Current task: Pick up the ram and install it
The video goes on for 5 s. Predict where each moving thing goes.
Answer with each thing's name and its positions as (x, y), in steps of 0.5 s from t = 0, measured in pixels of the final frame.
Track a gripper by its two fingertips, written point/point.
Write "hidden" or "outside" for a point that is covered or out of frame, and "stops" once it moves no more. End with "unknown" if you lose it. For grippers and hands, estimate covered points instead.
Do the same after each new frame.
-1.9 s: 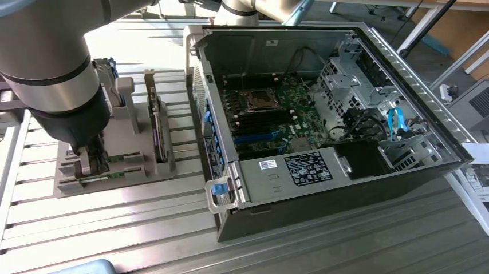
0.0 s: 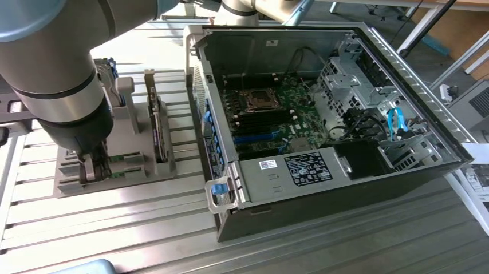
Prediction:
black robot gripper: (95, 181)/(97, 170) (96, 183)/(98, 172) (97, 184)/(99, 173) (98, 186)/(100, 175) (99, 187)/(100, 176) (99, 189)/(100, 177) (99, 190)/(101, 179) (98, 191)/(100, 179) stops

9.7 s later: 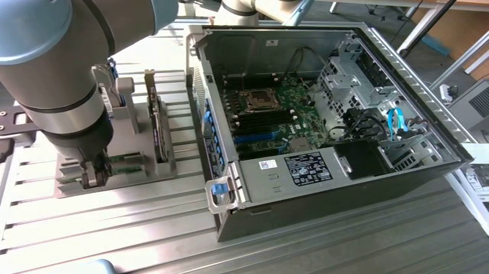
green RAM stick: (99, 174) (97, 172) (96, 170) (95, 168) (93, 166) (91, 163) (89, 160) (87, 158) (85, 155) (83, 152) (82, 150)
black robot gripper: (95, 186)/(96, 181) (93, 183)/(94, 179) (91, 181)/(92, 177) (90, 179)/(90, 174) (88, 177)/(89, 172) (85, 173)/(86, 168) (82, 170)/(83, 165) (79, 166)/(80, 161) (77, 163)/(78, 158) (75, 160)/(76, 155) (73, 156)/(74, 152)

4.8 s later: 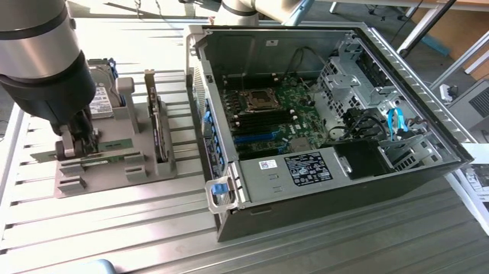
green RAM stick: (83, 151) (80, 148) (78, 145) (76, 142) (73, 138) (68, 132) (65, 127) (63, 125) (61, 123) (62, 122) (67, 121)
black robot gripper: (74, 158)/(75, 153) (72, 155)/(73, 150) (69, 152)/(70, 147) (66, 147)/(67, 143) (62, 142)/(63, 137) (57, 133)/(57, 129) (52, 128)/(53, 123) (49, 125)/(50, 120) (46, 122)/(47, 117) (47, 120)/(48, 115) (54, 119)/(55, 115)

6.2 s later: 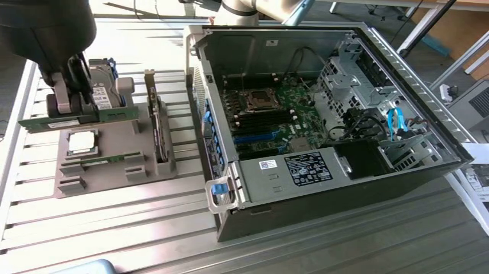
green RAM stick: (79, 119) (89, 119) (98, 118) (107, 117) (115, 116) (125, 116) (133, 115) (141, 114) (150, 113) (160, 113) (171, 112)
black robot gripper: (71, 118)/(72, 113) (83, 117)/(83, 113) (92, 116)/(93, 112) (104, 115)/(105, 110) (115, 114)/(116, 109) (127, 113)/(128, 108) (138, 112)/(138, 107) (149, 111)/(149, 106) (160, 110)/(160, 105) (173, 109)/(173, 104) (186, 108)/(185, 103)

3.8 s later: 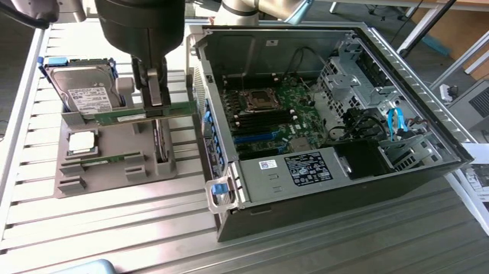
green RAM stick: (146, 113) (156, 113) (166, 112) (178, 111) (192, 110) (209, 108) (216, 108) (224, 107) (231, 106) (238, 106) (244, 105)
black robot gripper: (155, 110)/(155, 106) (168, 109)/(168, 105) (181, 108)/(180, 103) (195, 107)/(194, 102) (213, 105)/(212, 101) (234, 104)/(232, 99) (242, 103)/(241, 98) (251, 102)/(249, 97) (259, 101)/(258, 96) (268, 100)/(266, 96) (276, 100)/(274, 95)

